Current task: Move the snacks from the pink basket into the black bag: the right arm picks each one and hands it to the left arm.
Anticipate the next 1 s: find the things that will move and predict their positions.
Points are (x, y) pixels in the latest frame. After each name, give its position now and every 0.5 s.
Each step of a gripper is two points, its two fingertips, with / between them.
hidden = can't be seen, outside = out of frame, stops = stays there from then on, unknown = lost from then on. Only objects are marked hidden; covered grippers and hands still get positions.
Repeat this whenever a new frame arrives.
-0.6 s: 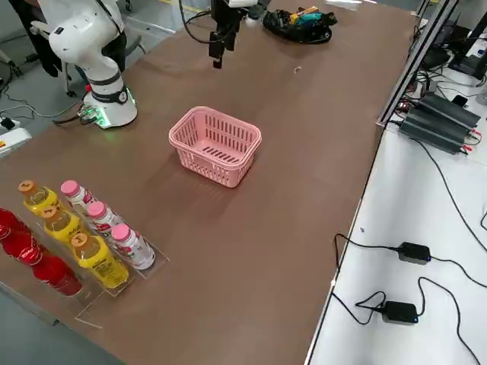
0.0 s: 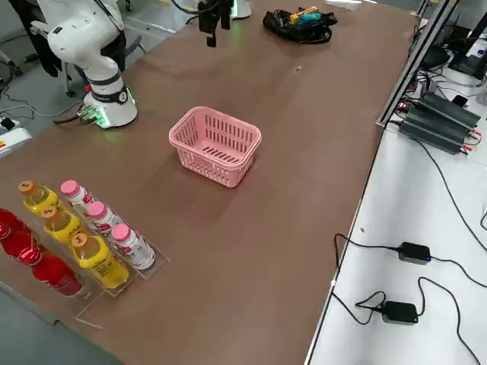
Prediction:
robot's right gripper: (213, 46)/(225, 30) (227, 32)/(238, 17) (226, 40)/(239, 24)

